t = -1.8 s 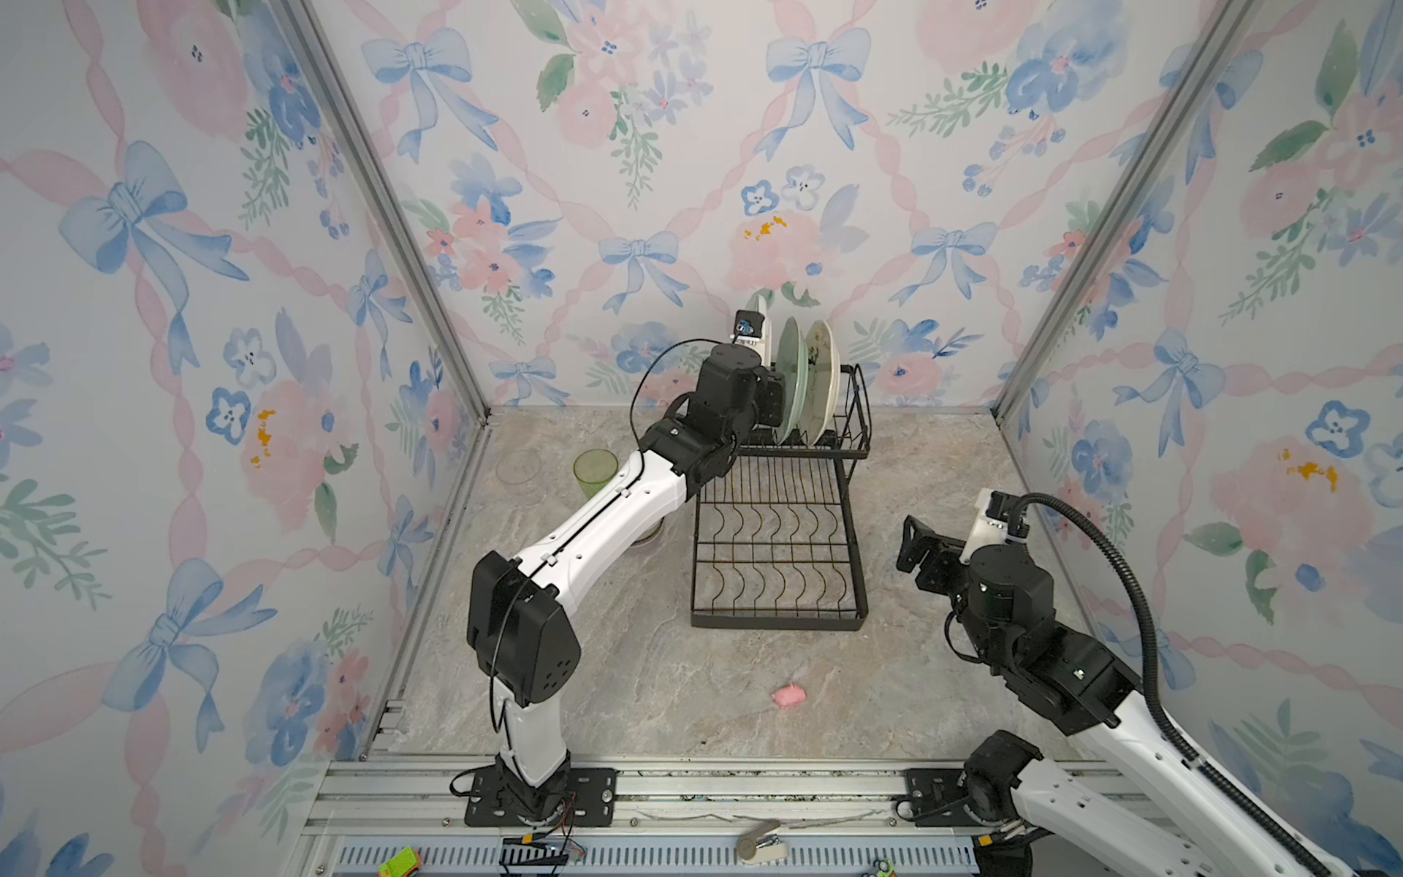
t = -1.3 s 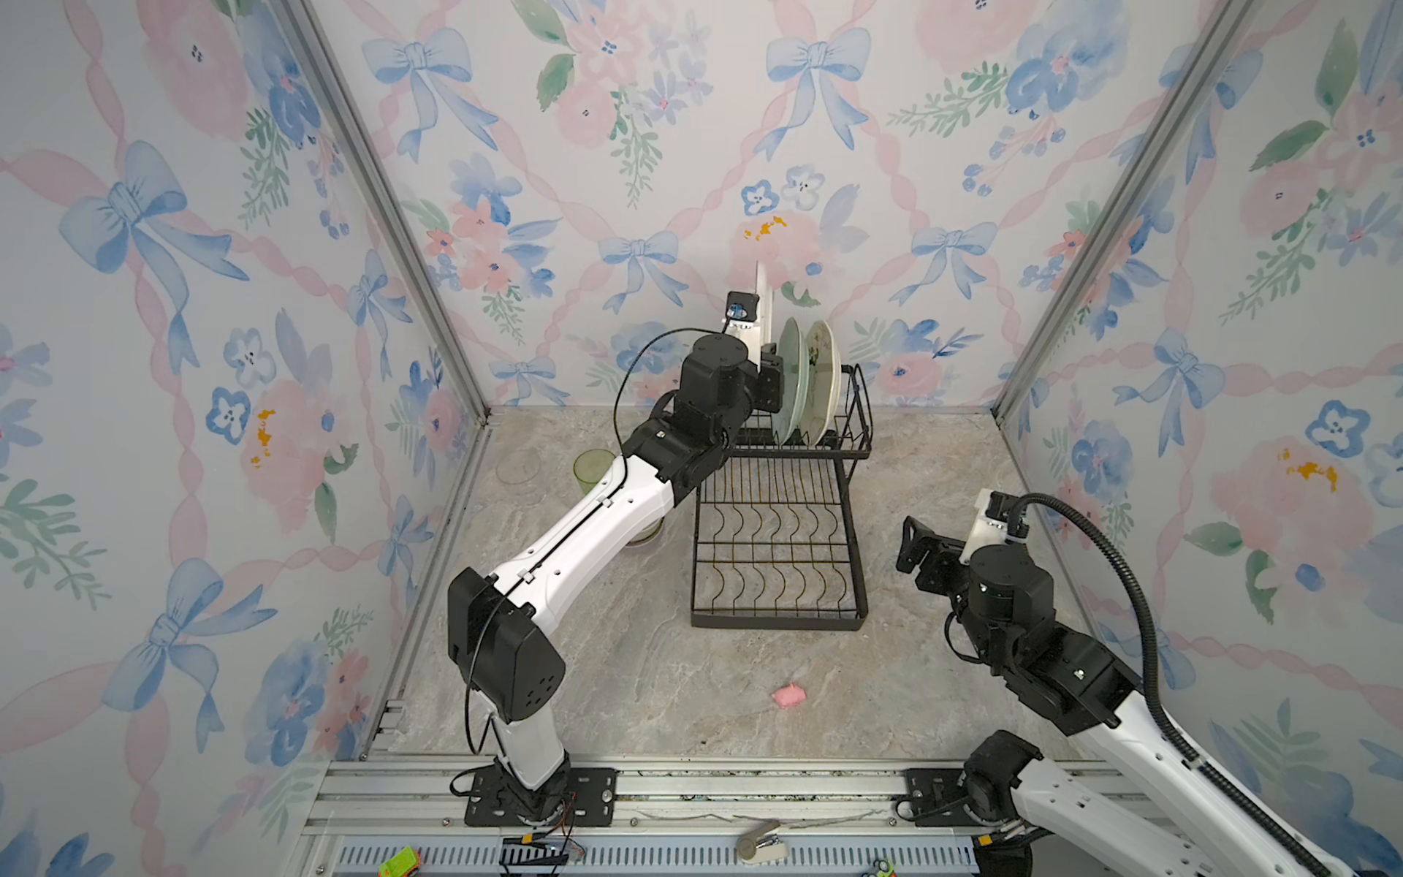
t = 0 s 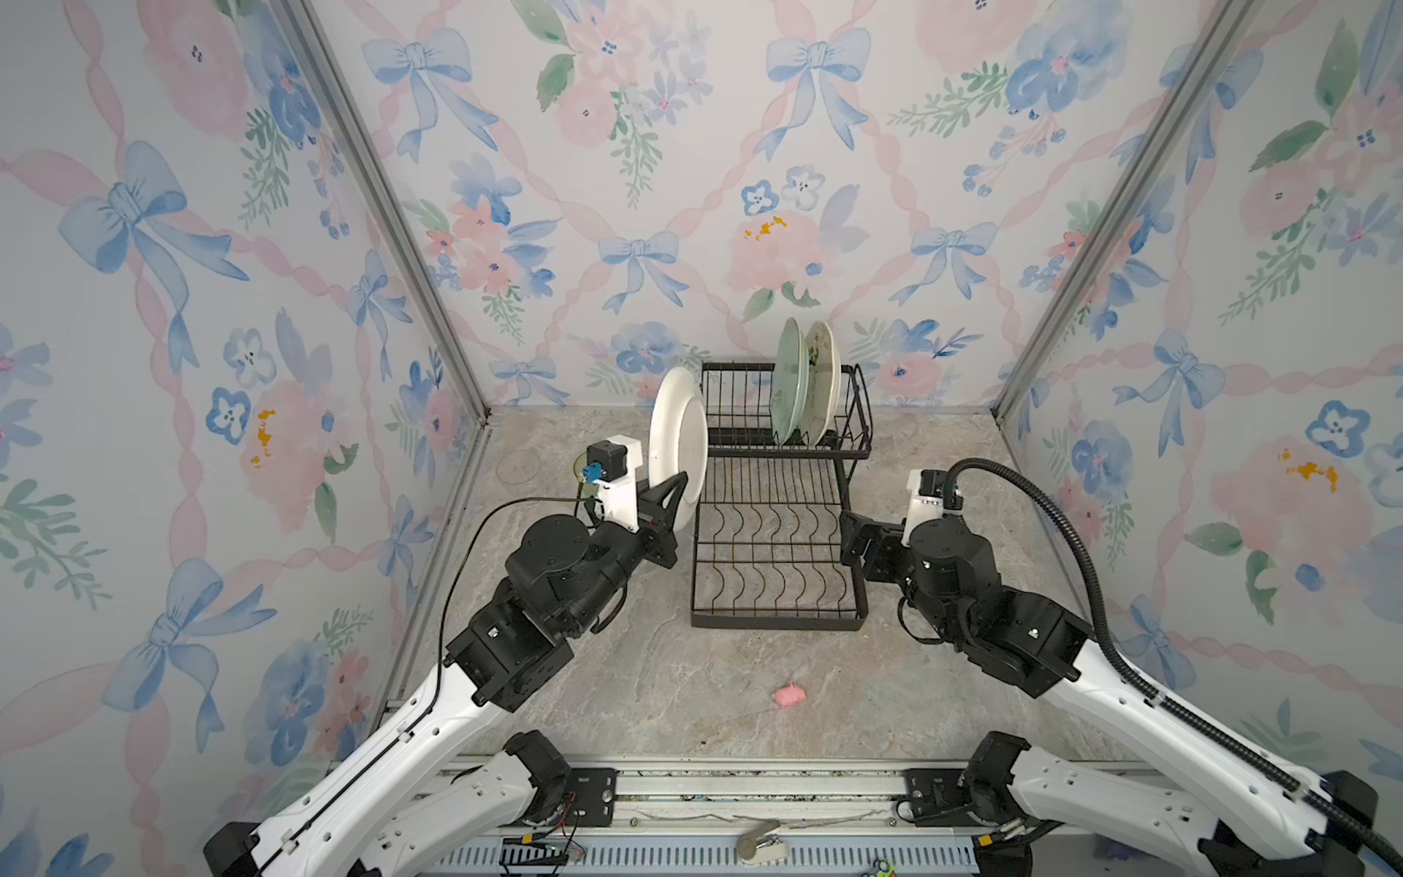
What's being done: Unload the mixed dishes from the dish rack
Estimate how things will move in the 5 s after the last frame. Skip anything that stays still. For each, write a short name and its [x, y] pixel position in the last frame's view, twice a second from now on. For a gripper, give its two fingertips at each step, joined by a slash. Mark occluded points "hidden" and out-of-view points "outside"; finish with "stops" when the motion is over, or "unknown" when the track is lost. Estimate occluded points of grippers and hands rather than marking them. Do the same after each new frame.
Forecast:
white watermelon-pattern plate: [677, 449] [687, 504] [718, 545] [755, 556] [783, 555] [792, 553] [795, 547] [790, 545] [782, 544] [802, 548] [844, 555]
robot's left gripper: [677, 473]/[683, 475] [680, 528]/[686, 530] [712, 561]/[717, 564] [749, 584]/[754, 589] [775, 582]/[779, 587] [793, 579]/[796, 585] [793, 576]/[797, 581] [792, 575]/[795, 580] [775, 540]/[818, 593] stops
robot's right gripper: [841, 515]/[899, 522] [821, 498]/[876, 511] [814, 506]/[866, 524] [823, 498]/[867, 528] [814, 504]/[856, 536] [806, 515]/[835, 543] [810, 525]/[822, 540] [810, 526]/[820, 539] [812, 542]/[815, 546] [816, 547]/[820, 552] [876, 557]/[879, 561]

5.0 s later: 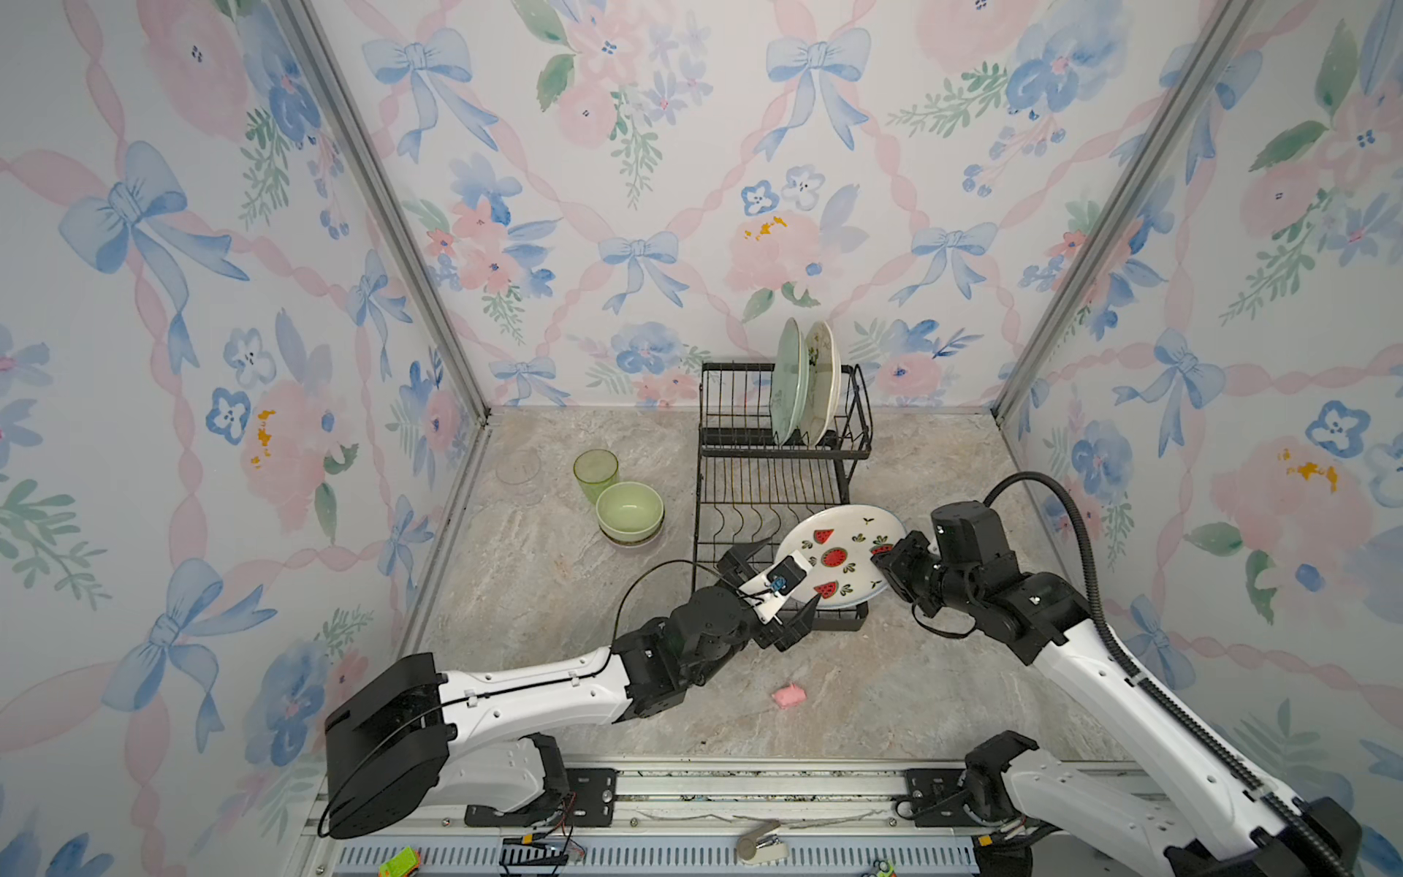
white watermelon-pattern plate: [844, 555] [941, 563] [964, 574] [958, 578] [947, 575] [932, 581] stops
robot's left gripper: [771, 541]/[817, 594] [763, 548]/[811, 600] [746, 543]/[798, 591] [739, 541]/[793, 588] [734, 541]/[789, 585] [724, 538]/[780, 578] [722, 519]/[783, 552] [740, 456]/[805, 475] [760, 438]/[824, 456] [777, 400]/[841, 416] [770, 394]/[824, 404]
robot's right gripper: [876, 557]/[879, 561] [978, 574]/[981, 579] [993, 593]/[995, 599] [984, 593]/[986, 599] [973, 582]/[976, 589] [967, 598]/[982, 631] [947, 559]/[976, 606] [908, 539]/[948, 568] [909, 531]/[947, 554] stops

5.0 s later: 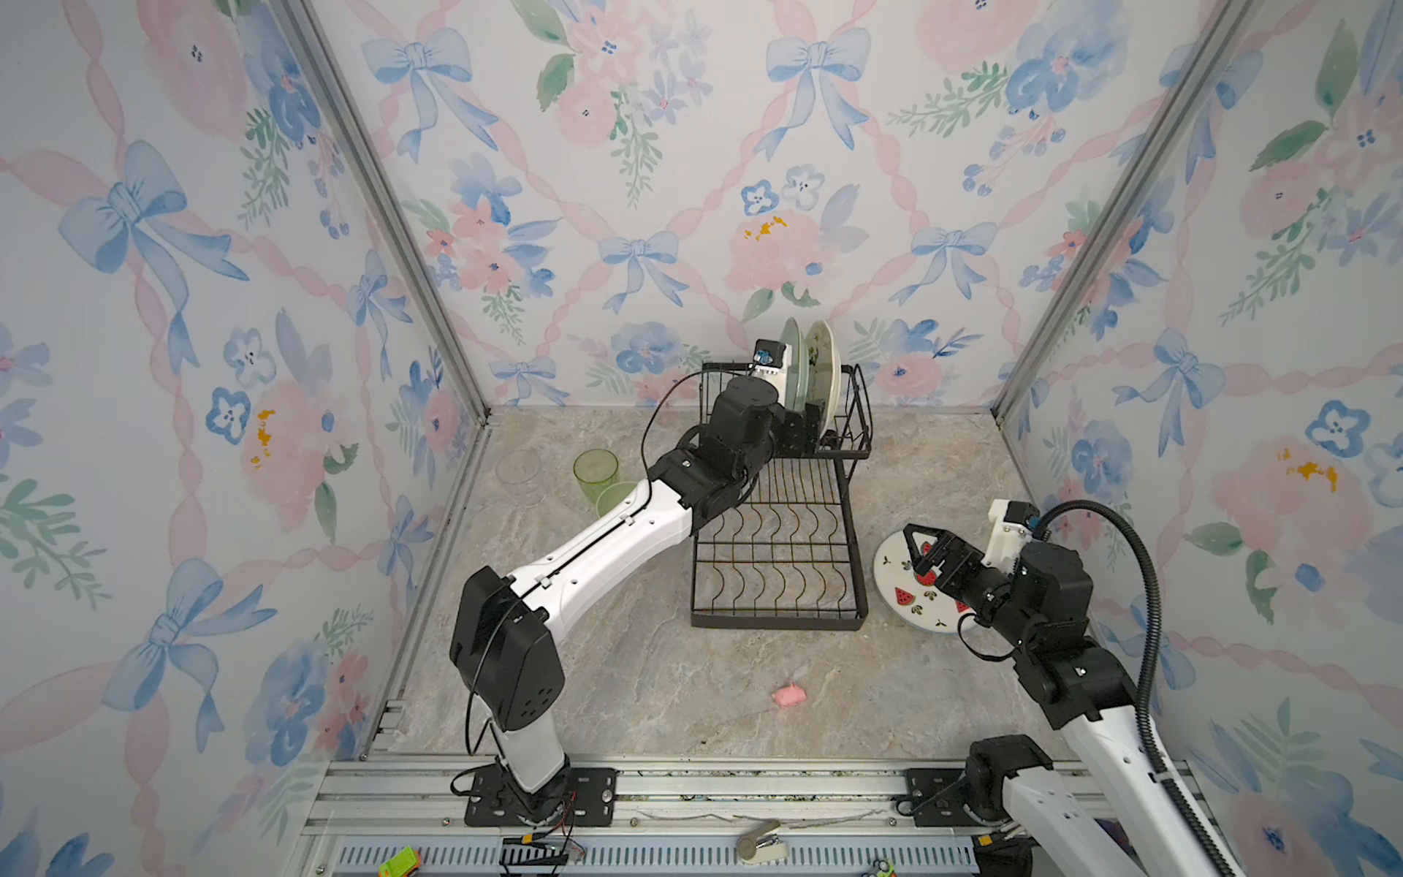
mint green flower plate: [789, 381] [789, 381] [785, 380] [783, 378] [783, 377] [783, 377] [784, 377] [782, 373] [761, 352] [748, 335] [760, 361]
robot's left gripper: [770, 394]/[822, 404] [782, 401]/[815, 408] [788, 396]/[802, 400] [788, 396]/[803, 400] [790, 396]/[796, 397] [790, 396]/[795, 397] [790, 397]/[796, 398] [789, 395]/[795, 397] [772, 365]/[778, 367] [761, 357]/[767, 358] [761, 383]/[767, 385]

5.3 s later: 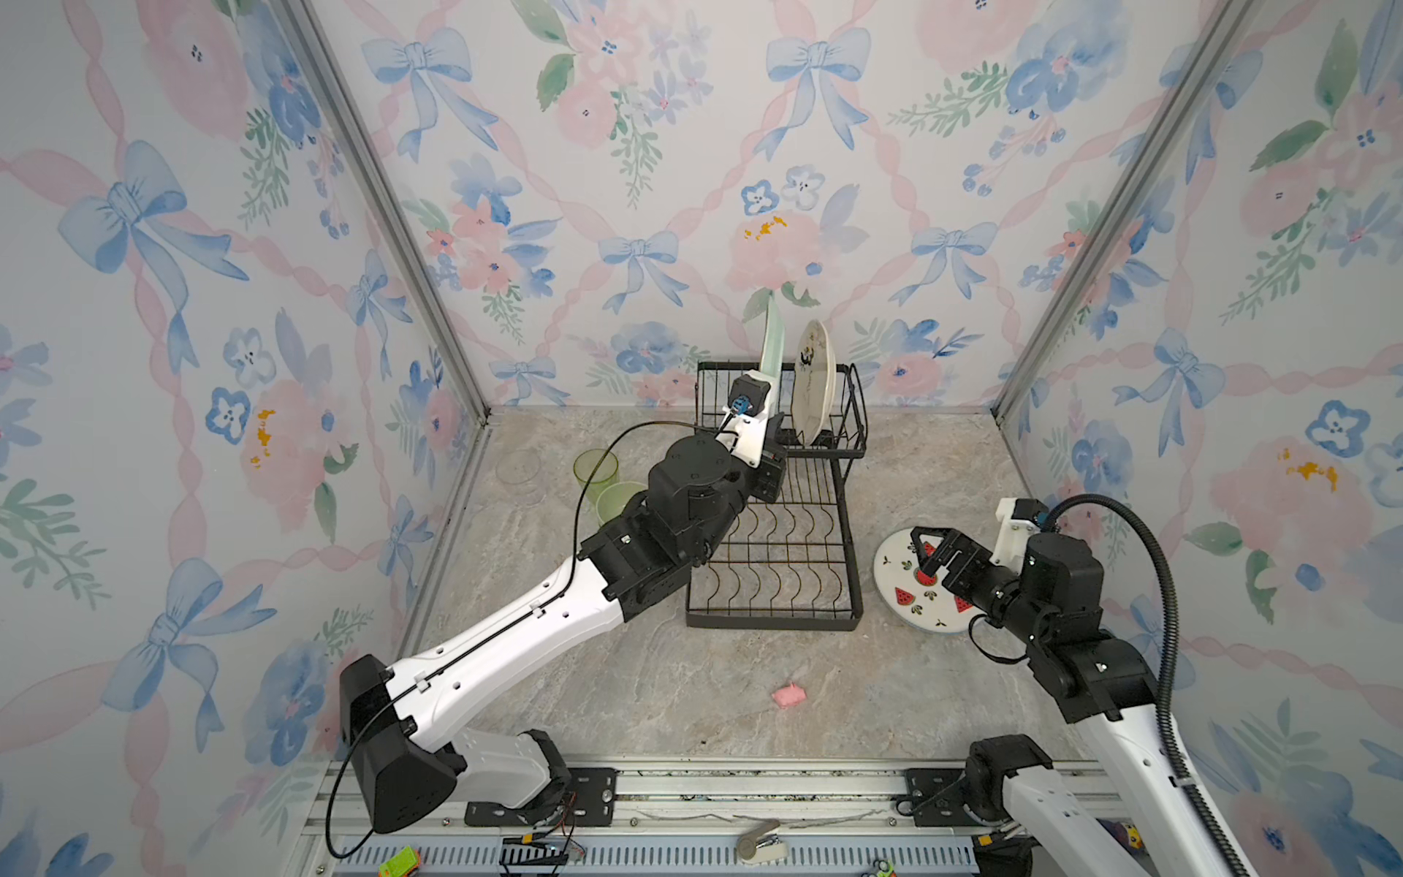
mint green flower plate: [767, 375] [789, 430] [778, 463] [783, 491] [799, 521] [795, 534] [793, 547] [791, 559] [789, 566] [800, 559] [801, 557]
robot's left gripper: [769, 411]/[776, 413] [777, 478]/[783, 483] [763, 508]/[768, 513] [766, 537]/[771, 542] [779, 565]/[784, 570] [780, 572]/[784, 577] [775, 591]/[779, 596] [778, 595]/[782, 601] [780, 598]/[784, 604] [795, 587]/[798, 593] [795, 585]/[798, 590]
robot's right gripper: [913, 531]/[953, 556] [912, 526]/[952, 550] [905, 516]/[943, 540] [892, 518]/[930, 541] [884, 518]/[920, 543] [882, 519]/[919, 544] [868, 517]/[905, 544] [857, 517]/[893, 546] [841, 504]/[868, 540] [809, 523]/[840, 558] [817, 532]/[831, 549]

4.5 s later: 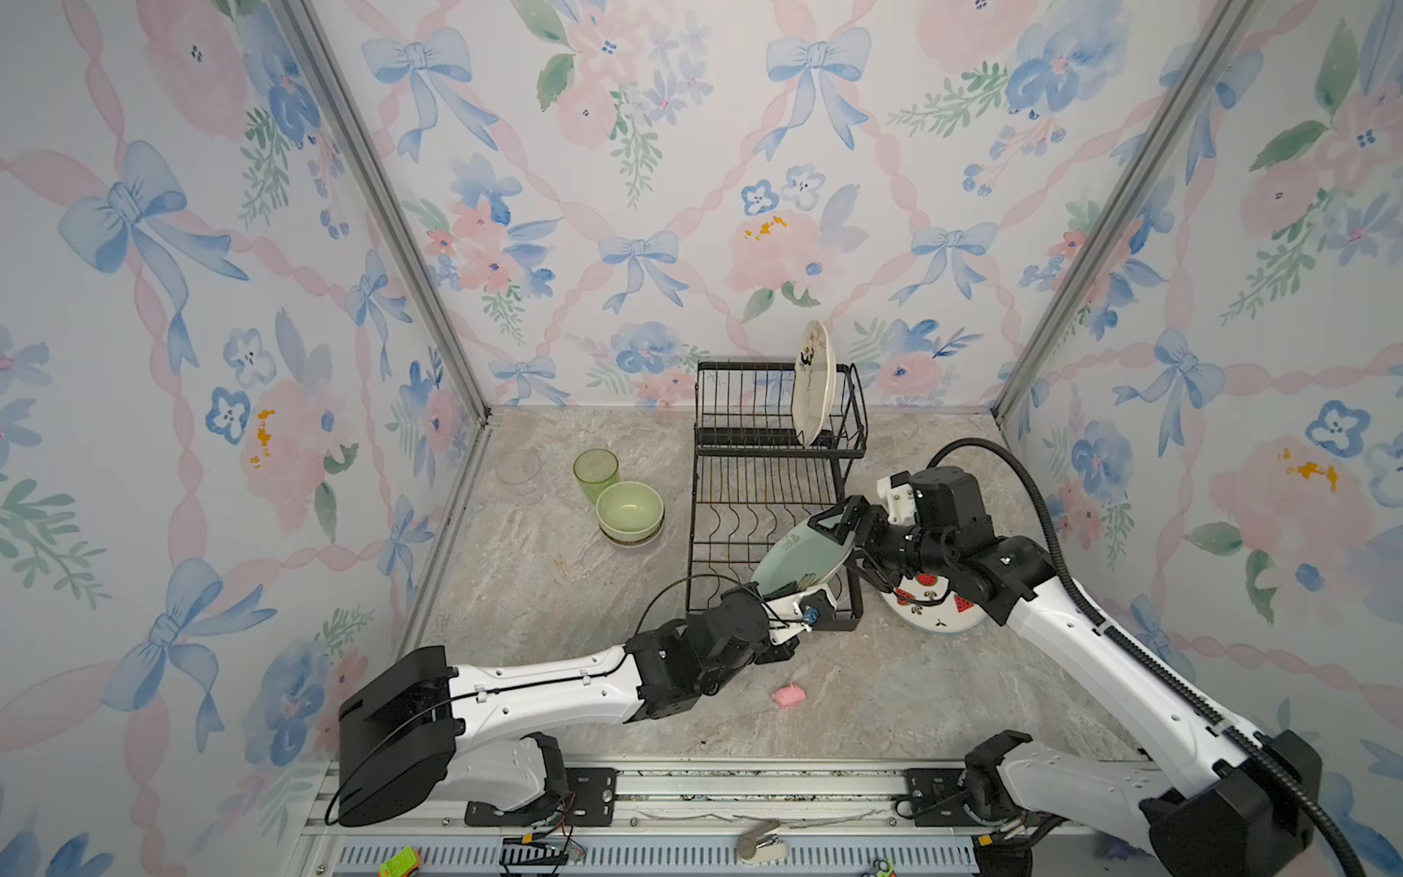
mint green flower plate: [800, 559] [801, 557] [802, 555] [804, 555] [807, 555] [810, 541] [816, 538] [842, 541] [881, 545] [916, 552] [936, 565]
robot's left gripper: [795, 587]/[798, 593] [795, 585]/[798, 590] [792, 585]/[794, 591] [797, 586]/[799, 592] [798, 586]/[800, 591] [797, 558]/[815, 587] [789, 543]/[825, 597] [783, 542]/[826, 598] [782, 545]/[826, 602] [770, 544]/[817, 599] [763, 541]/[811, 594]
robot's right gripper: [809, 523]/[840, 558] [817, 532]/[832, 549] [830, 549]/[836, 556] [834, 549]/[840, 557] [834, 548]/[840, 556] [838, 533]/[843, 539] [842, 534]/[846, 540] [879, 538]/[883, 545] [904, 554]/[908, 561] [950, 554]/[954, 561] [966, 580]/[970, 587]

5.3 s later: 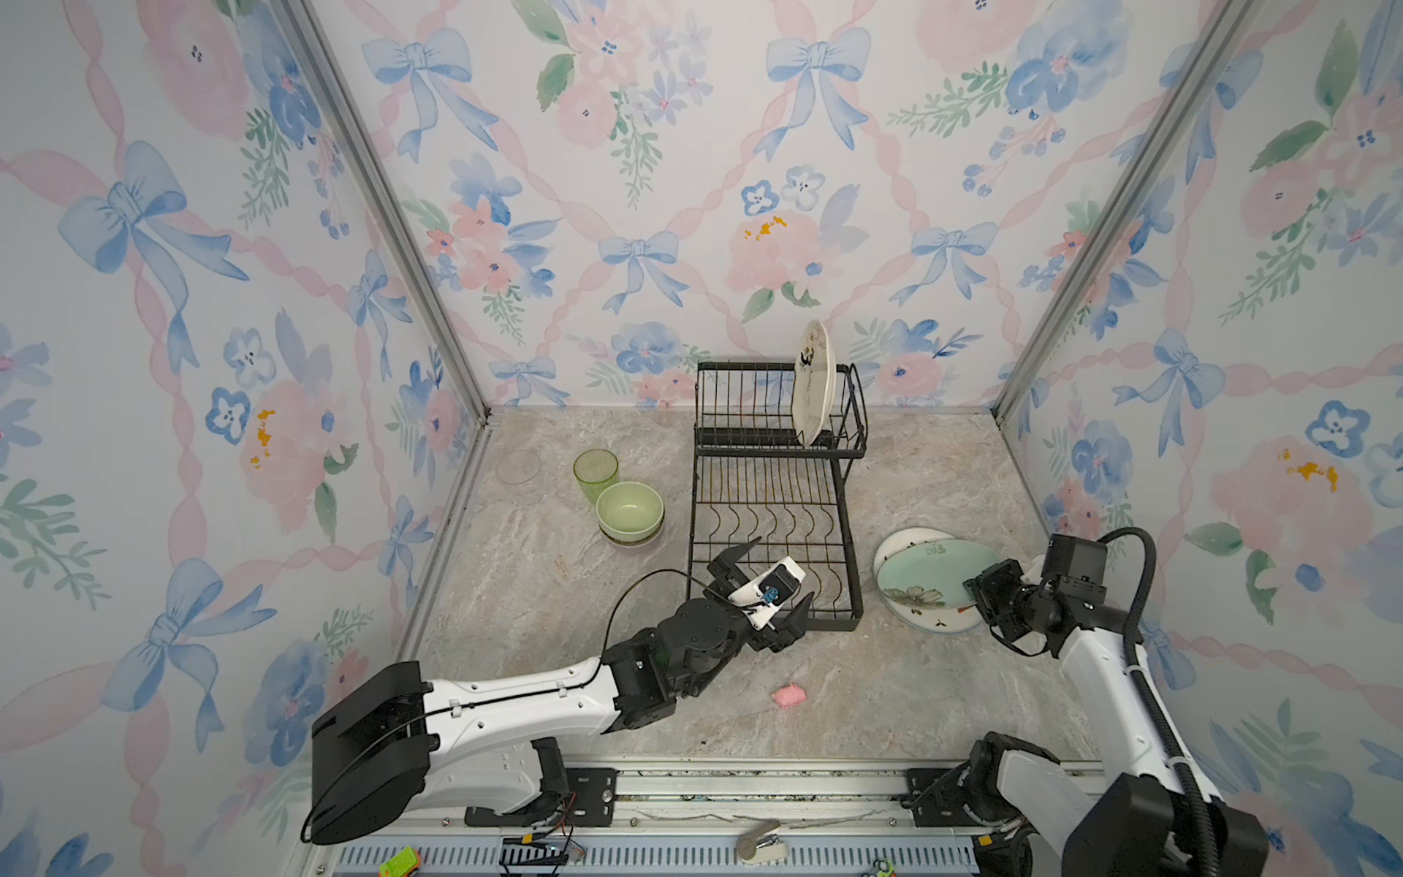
robot's left gripper: [762, 540]/[810, 592] [757, 537]/[807, 588] [753, 536]/[803, 585] [751, 536]/[801, 585] [763, 524]/[818, 567] [770, 472]/[834, 499] [781, 432]/[847, 455] [794, 391]/[860, 409] [805, 394]/[846, 404] [814, 387]/[834, 393] [813, 392]/[825, 396]
robot's right gripper: [966, 582]/[970, 590] [963, 580]/[967, 588] [956, 578]/[970, 610] [955, 571]/[978, 622] [963, 554]/[992, 601] [942, 531]/[982, 565] stops

